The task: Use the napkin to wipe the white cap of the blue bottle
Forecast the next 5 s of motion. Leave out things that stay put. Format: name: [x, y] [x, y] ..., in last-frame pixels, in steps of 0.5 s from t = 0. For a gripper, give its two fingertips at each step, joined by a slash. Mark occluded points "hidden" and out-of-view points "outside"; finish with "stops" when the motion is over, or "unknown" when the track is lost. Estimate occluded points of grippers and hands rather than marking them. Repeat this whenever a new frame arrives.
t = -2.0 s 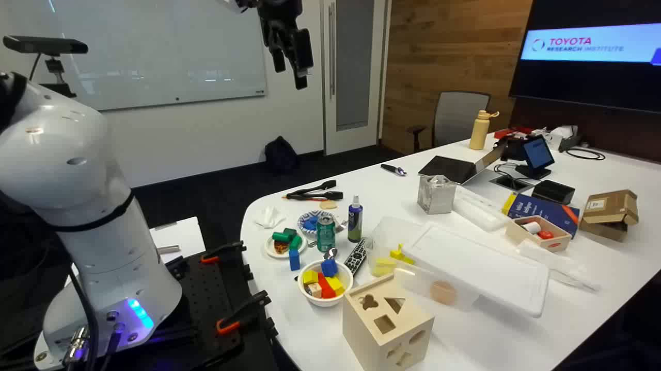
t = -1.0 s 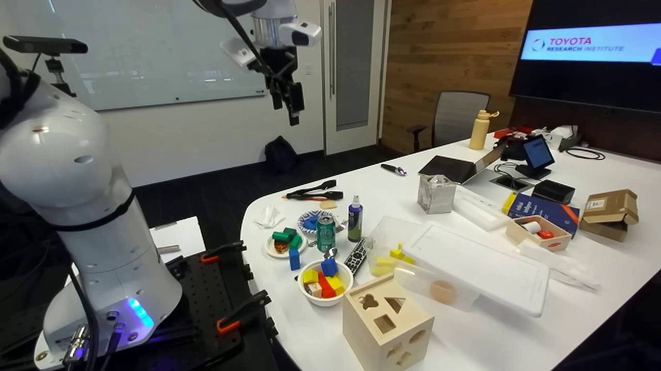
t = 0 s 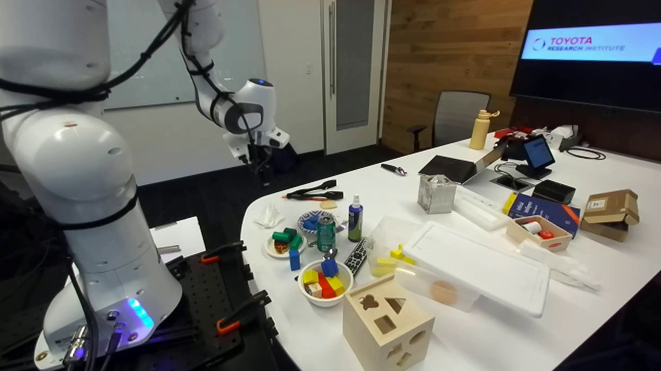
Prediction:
white paper napkin: [268, 217] [268, 217] [268, 217] [269, 218] [270, 218] [272, 208] [291, 186] [322, 180] [352, 190] [355, 195] [358, 191]
gripper: [266, 188]/[257, 174] [265, 205]/[257, 193] [269, 212]/[260, 200] [270, 220]/[261, 209] [274, 226]/[265, 218] [273, 212]/[270, 210] [285, 186]/[285, 186] [324, 184]/[324, 184] [349, 194]/[349, 194] [352, 202]/[352, 202] [355, 200]/[354, 199]

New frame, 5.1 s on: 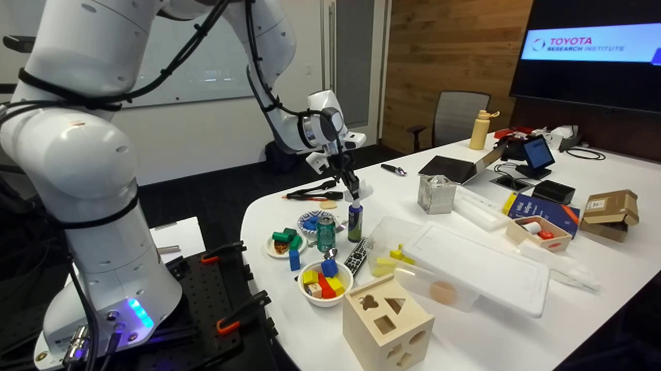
white paper napkin: [358, 191] [356, 192] [353, 194] [351, 195] [353, 191] [355, 190] [348, 195] [346, 198] [353, 193] [355, 193] [349, 198]
gripper: [356, 198]/[355, 197] [358, 192]/[357, 192] [351, 200]/[351, 200] [347, 201]/[347, 201] [351, 197]/[351, 197] [352, 196]/[352, 195] [344, 201]/[344, 201] [343, 204]/[343, 203] [350, 197]/[350, 197] [352, 198]/[352, 197] [346, 203]/[346, 203]

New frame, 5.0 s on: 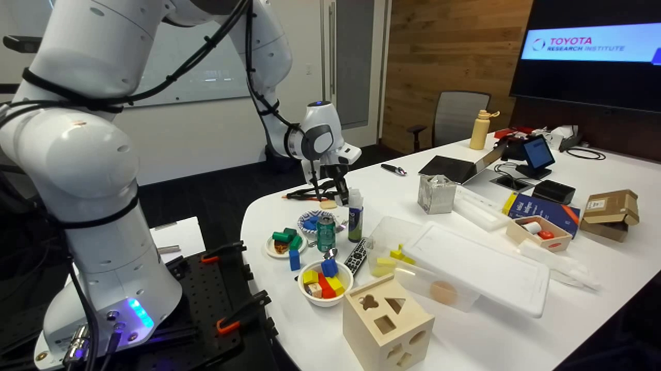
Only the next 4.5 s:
white paper napkin: [349, 198] [355, 191] [337, 189] [308, 190] [279, 191] [269, 202] [266, 216] [263, 224] [262, 228] [261, 229]
gripper: [346, 203]/[346, 203] [350, 200]/[350, 200] [353, 181]/[353, 180] [316, 167]/[315, 166] [273, 187]/[273, 187] [265, 215]/[265, 215] [262, 220]/[262, 219] [262, 230]/[259, 224] [271, 231]/[264, 218] [280, 209]/[271, 196]

